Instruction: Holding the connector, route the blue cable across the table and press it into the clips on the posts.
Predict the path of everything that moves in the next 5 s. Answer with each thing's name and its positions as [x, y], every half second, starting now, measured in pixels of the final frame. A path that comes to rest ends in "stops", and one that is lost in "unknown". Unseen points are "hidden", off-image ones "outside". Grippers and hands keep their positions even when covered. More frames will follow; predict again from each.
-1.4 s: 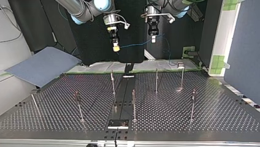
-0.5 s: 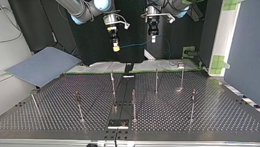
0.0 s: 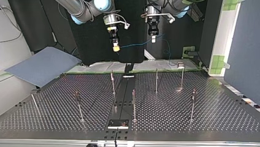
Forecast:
blue cable with connector: [153, 39] [153, 39] [153, 39] [153, 39] [153, 39] [153, 39] [153, 39] [154, 39] [156, 39] [157, 38] [160, 40]
robot's left gripper: [153, 42] [153, 42] [153, 42] [153, 42] [153, 42] [153, 42] [153, 42] [153, 42] [158, 43] [160, 42] [163, 42]
robot's right gripper: [117, 49] [117, 49] [117, 49] [117, 49] [117, 49] [117, 49] [117, 49] [117, 49] [118, 47] [118, 44] [122, 49]

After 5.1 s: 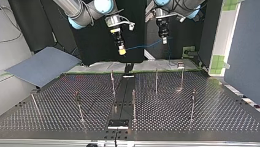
blue cable with connector: [161, 40] [165, 48] [168, 56] [171, 60] [173, 63] [176, 68] [180, 74] [184, 81] [189, 86] [191, 94] [195, 92]
robot's left gripper: [165, 43] [172, 52] [181, 55] [188, 59] [195, 69] [203, 75] [200, 80] [205, 86] [211, 93] [211, 98] [212, 99]
robot's right gripper: [123, 51] [129, 58] [135, 61] [141, 64] [145, 67] [150, 70] [152, 76] [156, 83] [163, 89] [165, 100] [173, 93]

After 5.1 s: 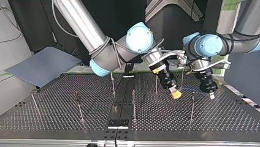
blue cable with connector: [196, 91] [195, 90] [194, 89] [191, 91] [189, 93] [187, 94] [186, 95] [185, 94] [185, 95] stops
robot's left gripper: [213, 98] [211, 92] [212, 95] [209, 101] [211, 106] [211, 103] [208, 93] [204, 84] [195, 82] [190, 92] [185, 96]
robot's right gripper: [176, 92] [176, 91] [171, 88] [166, 92] [158, 97] [155, 97] [154, 97] [154, 99] [152, 101] stops

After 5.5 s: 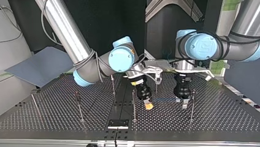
blue cable with connector: [182, 98] [181, 97] [181, 97] [183, 92] [184, 84] [182, 76] [180, 71] [179, 72] [178, 72] [178, 73] [177, 74]
robot's left gripper: [182, 105] [178, 104] [180, 105] [182, 96] [179, 88] [177, 79] [173, 68] [168, 66] [169, 72] [167, 74] [166, 77]
robot's right gripper: [149, 103] [149, 103] [149, 103] [149, 96] [147, 85] [145, 76] [146, 72] [147, 70] [145, 69] [143, 71] [141, 75]

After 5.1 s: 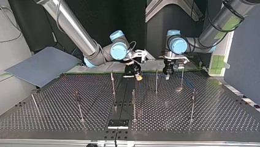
blue cable with connector: [177, 74] [176, 77] [176, 77] [175, 74] [174, 71] [172, 71] [171, 73] stops
robot's left gripper: [167, 79] [169, 84] [171, 82] [169, 76] [167, 70] [159, 62] [152, 64] [149, 68] [147, 73] [145, 81] [146, 83]
robot's right gripper: [140, 76] [136, 78] [134, 79] [132, 79] [130, 79] [128, 80] stops

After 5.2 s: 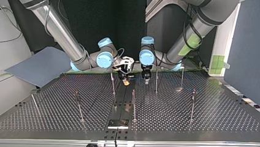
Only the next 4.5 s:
blue cable with connector: [171, 73] [171, 73] [170, 73] [168, 72] [166, 72] [163, 71] [162, 72] [161, 72] [160, 74] [159, 76]
robot's left gripper: [146, 81] [147, 82] [149, 80] [146, 73] [143, 75] [144, 79] [148, 84] [147, 84] [146, 92] [147, 98]
robot's right gripper: [128, 80] [128, 81] [124, 81] [121, 77] [119, 75] [114, 80] [110, 82] [108, 85] [109, 89] [110, 93]

